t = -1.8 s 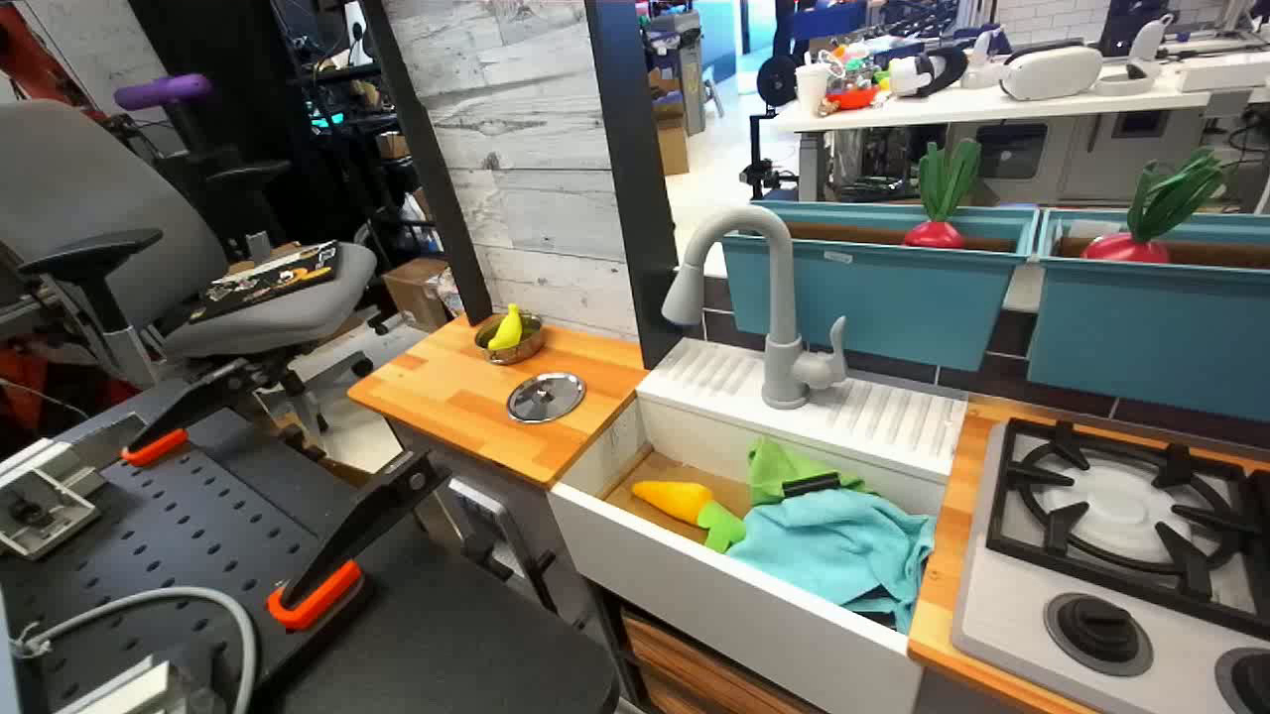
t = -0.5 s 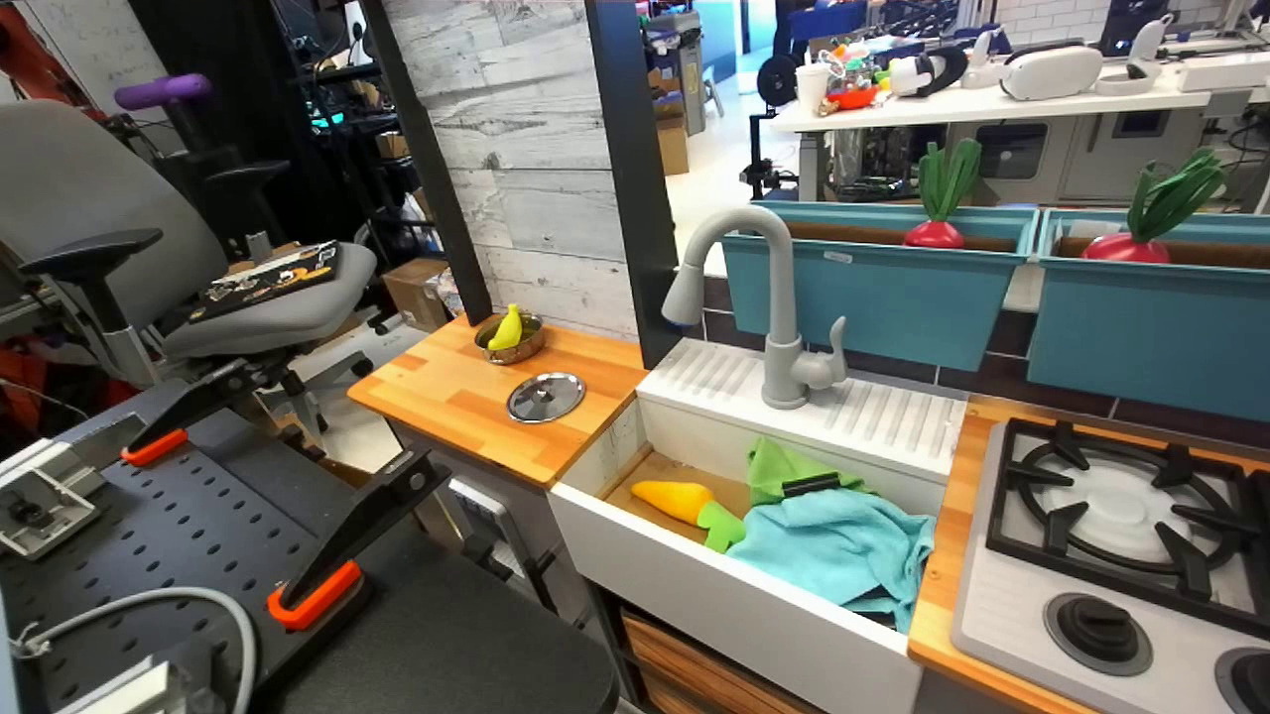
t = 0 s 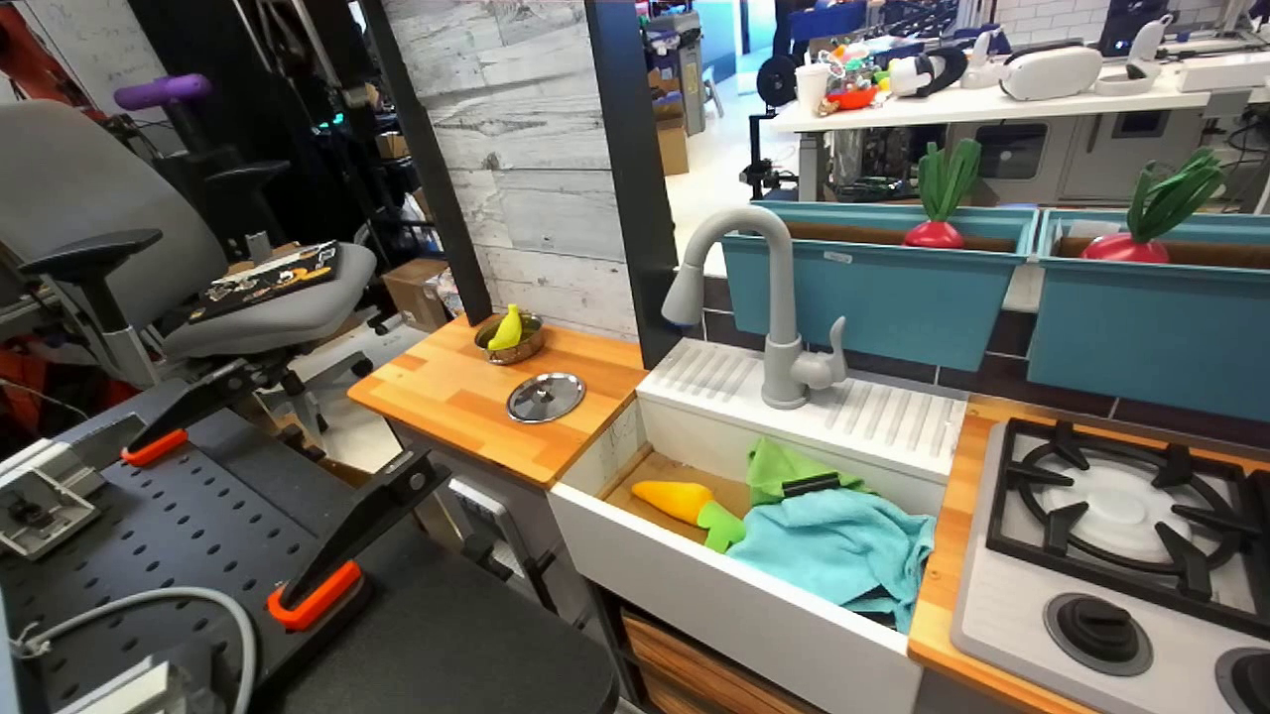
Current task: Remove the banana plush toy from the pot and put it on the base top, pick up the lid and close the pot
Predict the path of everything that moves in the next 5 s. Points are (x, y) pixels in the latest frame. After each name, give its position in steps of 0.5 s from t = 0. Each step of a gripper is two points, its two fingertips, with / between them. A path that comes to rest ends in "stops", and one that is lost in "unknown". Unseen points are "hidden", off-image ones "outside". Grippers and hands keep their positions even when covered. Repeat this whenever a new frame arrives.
yellow banana plush toy: (508, 329) (508, 329) (508, 329) (508, 329) (508, 329) (508, 329) (508, 329) (504, 326) (496, 322) (483, 315) (450, 321)
gripper: (369, 134)/(327, 122) (436, 250)/(396, 230) (455, 271)/(416, 252) (458, 278)/(420, 258) (483, 298)/(449, 277) (509, 314)/(476, 295) (525, 320)/(495, 302) (525, 326)/(513, 318) (523, 324)/(515, 319) (510, 312)/(503, 307) (478, 315)/(469, 311)

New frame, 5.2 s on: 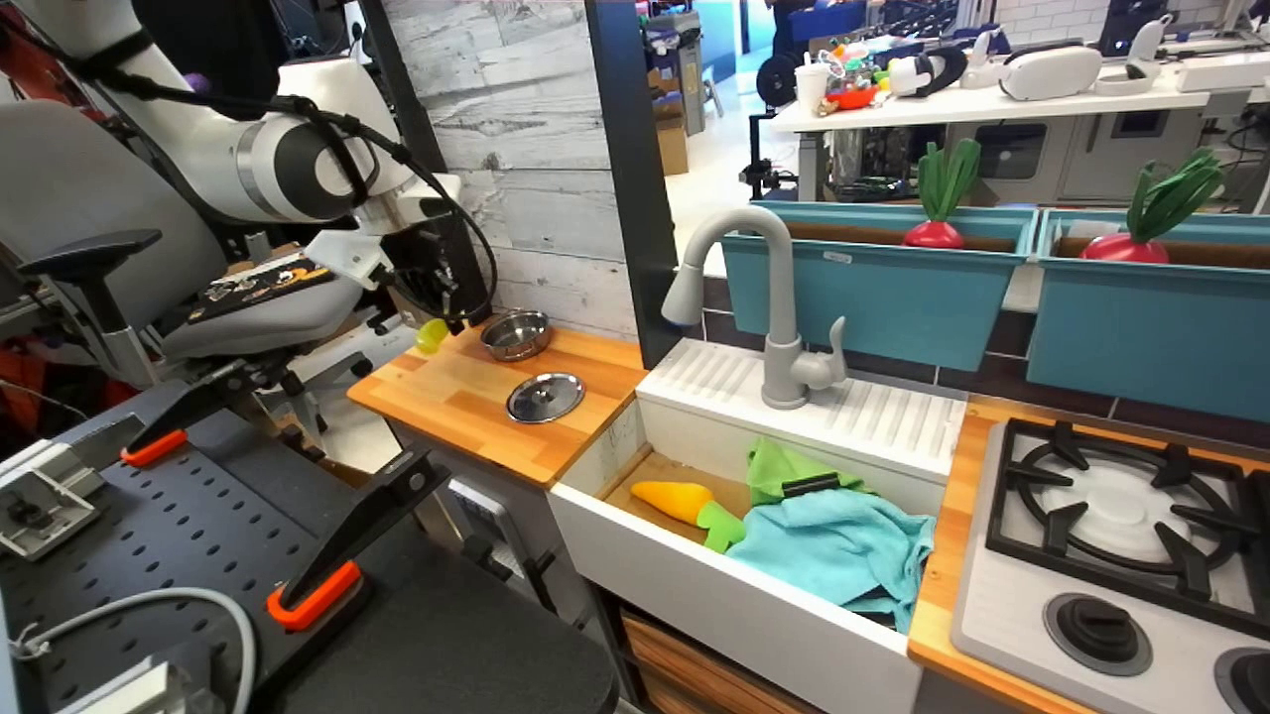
yellow banana plush toy: (433, 333) (423, 365) stops
gripper: (459, 331)/(450, 327) (446, 359)/(429, 353) (458, 352)/(421, 341) (449, 322)/(408, 316) (502, 342)/(459, 335) (552, 382)/(506, 370) (570, 387)/(524, 374) (561, 382)/(538, 375) (569, 379)/(524, 368) (560, 392)/(512, 378) (560, 390)/(511, 375)

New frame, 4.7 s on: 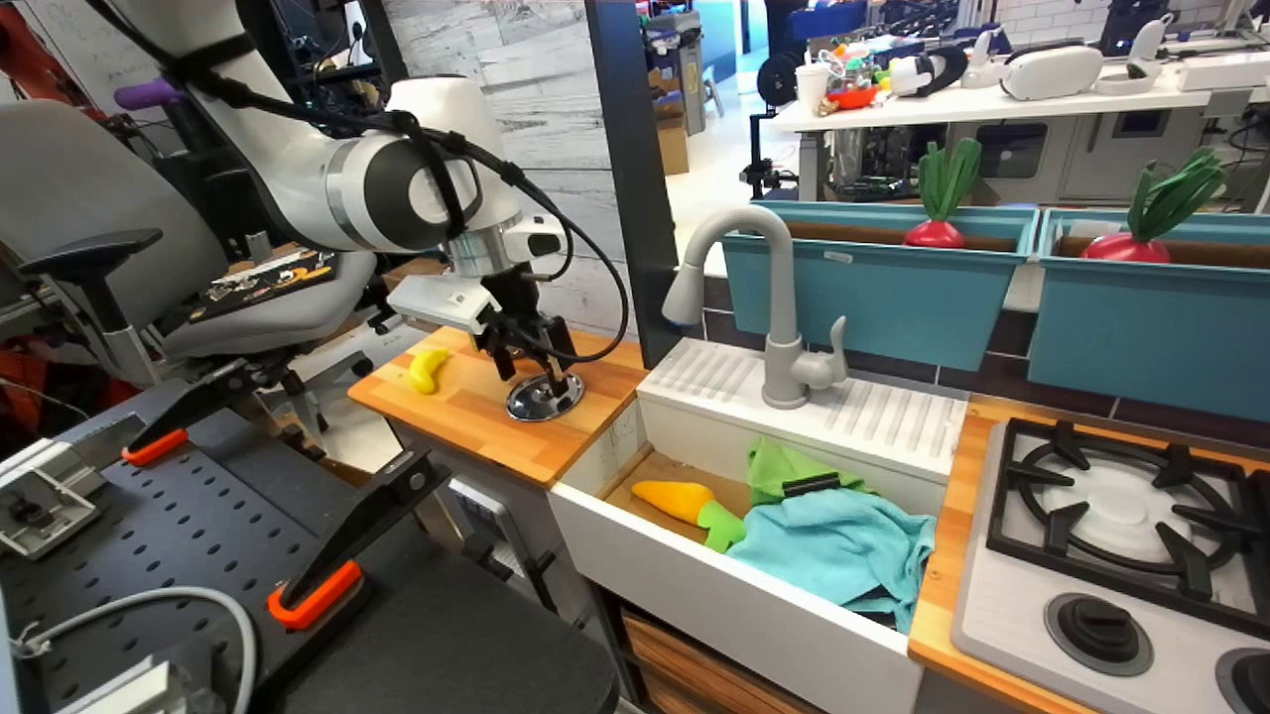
round metal lid: (544, 397) (544, 397) (542, 396) (540, 395) (543, 391) (530, 381) (514, 369) (506, 345) (498, 321) (496, 312) (503, 328)
gripper: (559, 393)/(511, 379) (562, 388)/(512, 372) (559, 391)/(510, 375) (545, 393)/(524, 386) (548, 389)/(536, 386) (533, 390)/(522, 386) (518, 367)/(507, 364) (504, 335)/(492, 333) (497, 310)/(486, 308) (499, 309)/(488, 307) (506, 326)/(496, 324)

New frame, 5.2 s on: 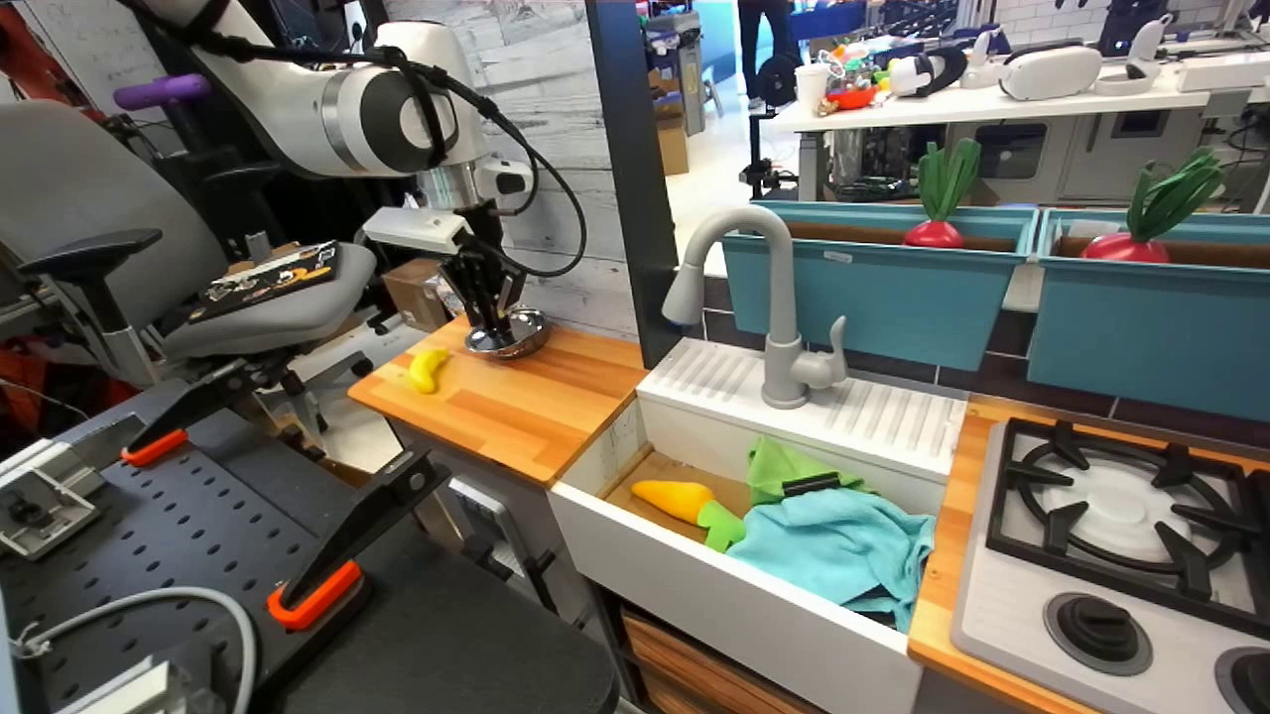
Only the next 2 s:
gripper: (504, 331)/(494, 328) (503, 329)/(494, 326) (511, 316)/(499, 313) (522, 320)/(487, 309) (525, 318)/(483, 304)

